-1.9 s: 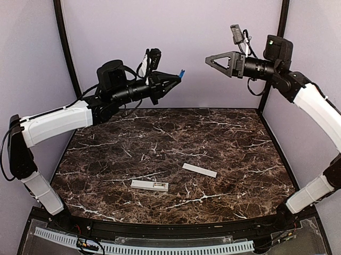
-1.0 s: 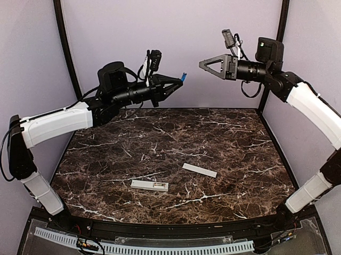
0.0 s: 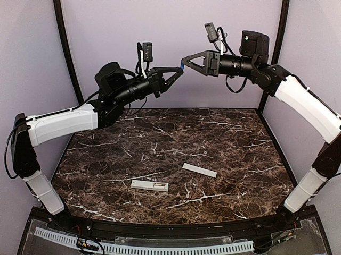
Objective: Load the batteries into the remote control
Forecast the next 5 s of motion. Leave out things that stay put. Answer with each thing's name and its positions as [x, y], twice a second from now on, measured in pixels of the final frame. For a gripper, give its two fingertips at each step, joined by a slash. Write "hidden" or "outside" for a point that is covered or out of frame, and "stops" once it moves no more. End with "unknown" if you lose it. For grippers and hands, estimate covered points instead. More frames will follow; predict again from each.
blue battery: [182, 66] [182, 67] [182, 68] [190, 82] [196, 92] [198, 102] [199, 103] [202, 105] [205, 109] [206, 110] [197, 134]
white remote control: [150, 185] [150, 185] [150, 185] [150, 185] [150, 185] [150, 185] [150, 186] [153, 187] [170, 186] stops
robot's left gripper: [181, 71]/[182, 71] [181, 71]/[182, 72] [182, 73]/[182, 74] [171, 96]/[182, 106] [152, 152]/[152, 172] [146, 171]/[143, 188] [147, 179]/[145, 191] [150, 186]/[150, 191] [169, 184]/[168, 190] [170, 181]/[168, 195] [161, 161]/[164, 177]
robot's right gripper: [182, 61]/[185, 61] [180, 63]/[181, 63] [180, 65]/[180, 65] [187, 75]/[187, 75] [194, 86]/[194, 86] [196, 97]/[196, 97] [196, 98]/[197, 98] [200, 100]/[200, 100] [203, 104]/[203, 103] [203, 105]/[203, 105] [195, 128]/[196, 128]

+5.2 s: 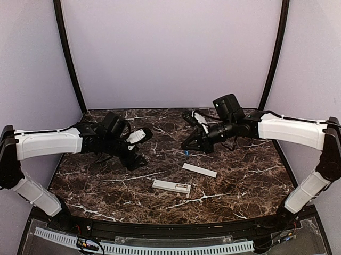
blue battery: [186, 151] [179, 171] [179, 181] [180, 186] [180, 186] hidden hidden hidden [182, 188] [182, 188] hidden
robot's left gripper: [139, 151]/[147, 165] [123, 156]/[137, 161] [125, 153]/[140, 157] [124, 151]/[139, 155] [124, 152]/[140, 156] [124, 152]/[140, 157] [125, 153]/[141, 158] [126, 152]/[142, 158] [129, 156]/[144, 162] [134, 166]/[146, 172] [135, 169]/[147, 175]
robot's right gripper: [182, 148]/[182, 147] [172, 172]/[172, 171] [171, 182]/[171, 180] [174, 185]/[174, 184] [175, 185]/[175, 184] [175, 186]/[176, 185] [176, 187]/[176, 184] [176, 189]/[178, 182] [173, 176]/[174, 174] [173, 181]/[174, 181] [175, 185]/[175, 185]

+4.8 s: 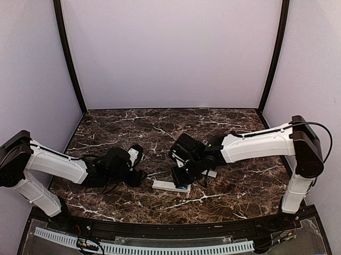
robot's right gripper: [175, 183]/[175, 183] [177, 186]/[177, 186] [178, 187]/[178, 187] [179, 186]/[179, 186] [182, 179]/[182, 179] [184, 186]/[184, 186] [180, 178]/[180, 178] [181, 181]/[181, 181] [183, 180]/[183, 180] stops

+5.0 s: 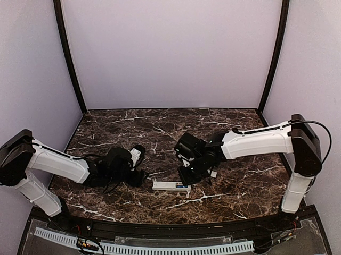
robot's right gripper: [184, 183]/[184, 183] [184, 186]/[184, 186] [189, 159]/[200, 154] [192, 176]/[199, 165] [189, 172]/[194, 164] [183, 159]/[185, 156] [184, 164]/[186, 162] [185, 166]/[186, 165] [184, 167]/[185, 165] [184, 166]/[184, 165] [186, 153]/[187, 152]

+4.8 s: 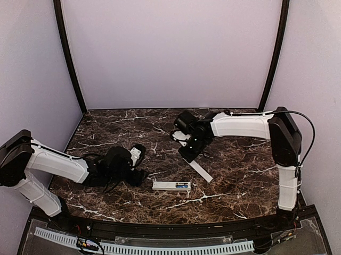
flat white battery cover: [198, 168] [196, 163] [196, 153] [187, 141] [183, 139] [179, 136] [174, 132] [178, 142] [179, 145] [181, 136] [184, 127]
robot's left gripper: [136, 166]/[148, 174] [146, 156]/[160, 164] [160, 150]/[175, 159] [174, 139]/[189, 148] [179, 138]/[187, 142] [184, 137]/[184, 138] [180, 135]/[181, 135] [185, 144]/[186, 145] [186, 147]/[187, 150] [174, 130]/[186, 147] [175, 132]/[188, 148]
robot's right gripper: [187, 157]/[187, 157] [186, 148]/[186, 148] [188, 137]/[188, 137] [181, 121]/[181, 121] [177, 120]/[177, 120] [176, 119]/[176, 119] [181, 120]/[191, 108] [175, 139]/[176, 129] [171, 141]/[171, 141] [181, 120]/[181, 120] [182, 118]/[183, 118]

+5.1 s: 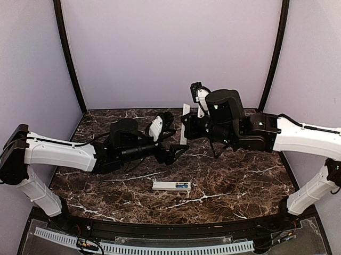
flat white battery cover: [185, 124] [181, 124] [180, 124] [179, 123] [180, 126] [182, 133] [182, 136] [179, 148] [174, 165] [168, 200] [166, 211]
robot's left gripper: [175, 132]/[188, 147] [179, 132]/[187, 141] [181, 133]/[186, 138] [181, 135]/[185, 140] [184, 137]/[187, 145] [187, 143]/[189, 152] [188, 145]/[189, 154] [188, 145]/[189, 154] [188, 147]/[188, 150] [181, 143]/[181, 143] [131, 121]/[140, 124]
robot's right gripper: [182, 118]/[182, 118] [177, 119]/[178, 119] [176, 117]/[177, 117] [168, 121]/[185, 114] [195, 142]/[193, 114] [184, 149]/[177, 129] [180, 142]/[176, 132] [179, 141]/[176, 133] [179, 140]/[176, 131] [176, 129]/[179, 121] [158, 194]/[166, 186]

